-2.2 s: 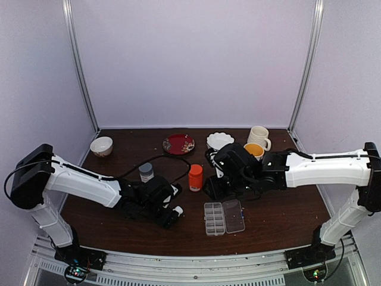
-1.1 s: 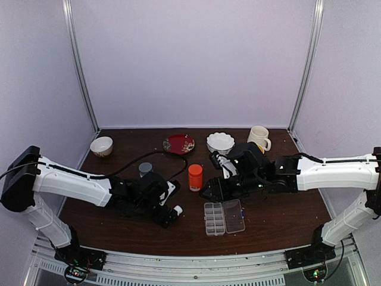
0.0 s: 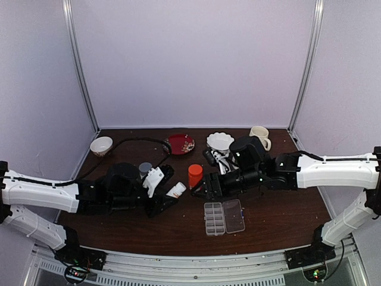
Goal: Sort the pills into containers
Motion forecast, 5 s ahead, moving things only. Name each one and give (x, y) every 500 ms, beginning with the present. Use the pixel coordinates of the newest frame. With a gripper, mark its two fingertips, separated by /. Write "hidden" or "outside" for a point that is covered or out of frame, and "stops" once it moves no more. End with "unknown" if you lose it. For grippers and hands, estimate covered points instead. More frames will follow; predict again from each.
white pill bottle: (175, 191) (177, 192) (177, 193) (177, 193) (179, 192) (180, 191) (181, 188) (177, 179) (176, 178) (176, 179) (176, 182)
white bottle cap: (181, 187) (183, 188) (183, 188) (184, 188) (185, 187) (187, 185) (187, 182) (183, 173) (182, 173) (182, 173) (187, 169)
robot's left gripper: (172, 194)/(177, 201) (176, 192)/(179, 200) (176, 192)/(179, 200) (177, 193)/(180, 201) (182, 201)/(181, 208) (183, 200)/(181, 207) (180, 191)/(180, 198) (176, 182)/(177, 190) stops
robot's right gripper: (191, 192)/(202, 191) (181, 184)/(191, 184) (182, 188)/(188, 187) (182, 191)/(186, 189) (187, 198)/(185, 190) (192, 198)/(184, 186) (206, 200)/(200, 161) (193, 173)/(203, 162) (181, 173)/(192, 171) (180, 175)/(188, 174) (182, 175)/(187, 174)

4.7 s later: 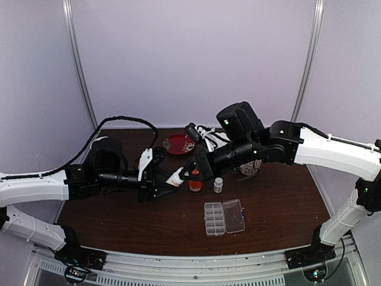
white pill bottle: (176, 179) (176, 186) (183, 196) (193, 203) (200, 202) stops
white bottle cap: (182, 173) (191, 165) (211, 174) (229, 186) (235, 190) (238, 188) (239, 189) (238, 190) stops
robot's left gripper: (176, 181)/(177, 189) (176, 185)/(177, 193) (180, 200)/(182, 207) (191, 203)/(193, 210) (196, 202)/(199, 209) (196, 205)/(199, 212) (194, 207)/(197, 213) (195, 206)/(198, 213) stops
robot's right gripper: (181, 175)/(186, 174) (188, 172)/(193, 171) (208, 178)/(212, 176) (228, 189)/(233, 188) (235, 192)/(240, 191) (237, 192)/(242, 191) (236, 192)/(241, 192) (236, 192)/(241, 192) stops

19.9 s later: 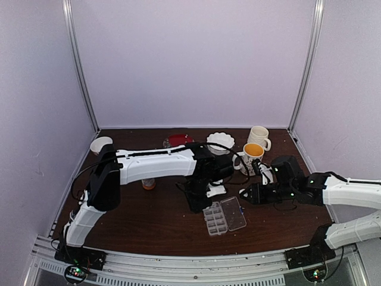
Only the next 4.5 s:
white bottle cap: (243, 192) (243, 192) (243, 192) (243, 192) (244, 193) (244, 193) (244, 193) (244, 192) (240, 191) (225, 191)
robot's left gripper: (194, 205)/(197, 212) (194, 205)/(197, 212) (194, 205)/(197, 212) (198, 203)/(201, 210) (205, 200)/(208, 207) (200, 199)/(202, 206) (200, 203)/(203, 210) (201, 203)/(204, 210) (200, 202)/(203, 209) (204, 204)/(207, 212)
robot's right gripper: (241, 195)/(246, 195) (241, 195)/(246, 195) (241, 195)/(246, 195) (241, 195)/(246, 195) (241, 195)/(246, 195) (242, 196)/(247, 195) (242, 195)/(247, 195) (242, 195)/(247, 195) (239, 194)/(243, 194) (224, 198)/(226, 196)

